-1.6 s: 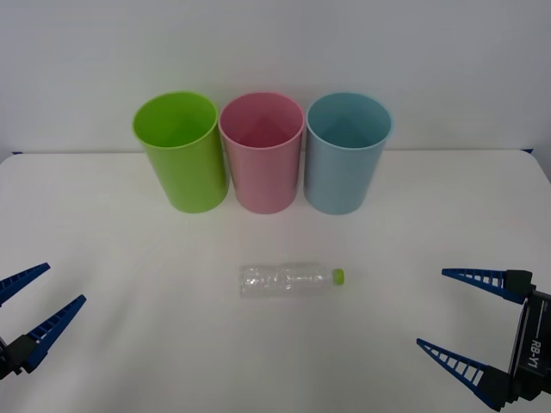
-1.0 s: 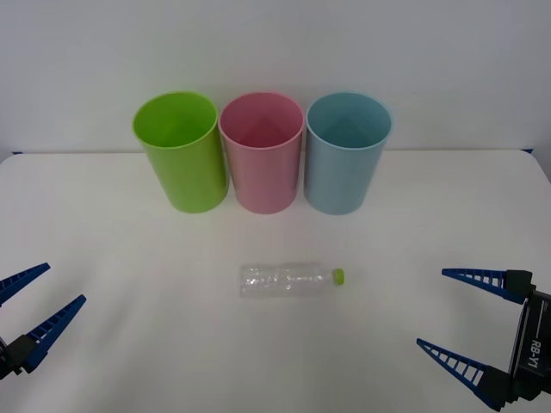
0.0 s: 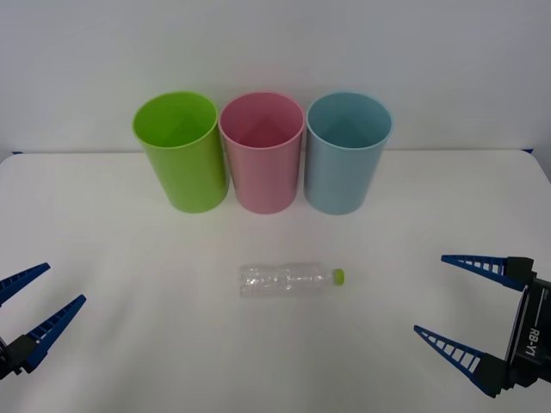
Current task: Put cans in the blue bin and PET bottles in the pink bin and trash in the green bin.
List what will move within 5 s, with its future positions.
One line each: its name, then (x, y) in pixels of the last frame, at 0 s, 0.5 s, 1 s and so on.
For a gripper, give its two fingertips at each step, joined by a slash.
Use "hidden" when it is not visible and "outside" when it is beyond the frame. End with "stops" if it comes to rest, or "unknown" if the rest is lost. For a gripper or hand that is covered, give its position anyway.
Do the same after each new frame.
robot's right gripper: (420, 326)/(444, 261) (401, 300)/(427, 233) (359, 287)/(378, 221) (323, 278)/(338, 215) (311, 275)/(319, 215) (298, 288)/(302, 230) (293, 296)/(294, 238) (287, 304)/(288, 249) (279, 300)/(280, 246) (275, 299)/(277, 247) (273, 299)/(275, 248)

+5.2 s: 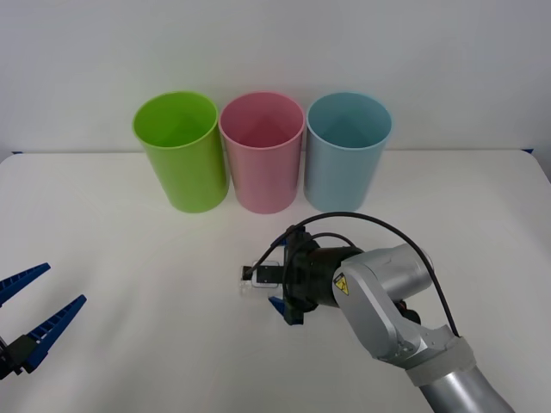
clear plastic bottle with green cap: (289, 280) (288, 275) (288, 271) (283, 268) (278, 265) (272, 229) (267, 172) (258, 99) (249, 49) (248, 37) (253, 45)
robot's right gripper: (271, 298)/(273, 247) (269, 278)/(269, 262) (268, 269)/(268, 268) (264, 261)/(264, 260) (272, 268)/(272, 267) (262, 244)/(263, 243) (257, 175)/(258, 175) (252, 83)/(253, 82) (231, 21)/(232, 20) (246, 11)/(246, 11) (253, 38)/(254, 37)

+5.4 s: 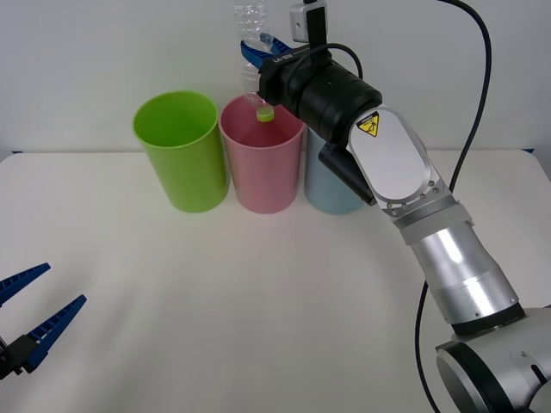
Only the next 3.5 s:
clear plastic bottle with green cap: (257, 52) (257, 109) (257, 158) stops
robot's right gripper: (250, 40)/(253, 39) (231, 47)/(274, 31) (234, 46)/(277, 31) (246, 67)/(289, 44) (305, 164)/(344, 124) (359, 245)/(389, 202) (388, 290)/(409, 242) (407, 288)/(423, 242)

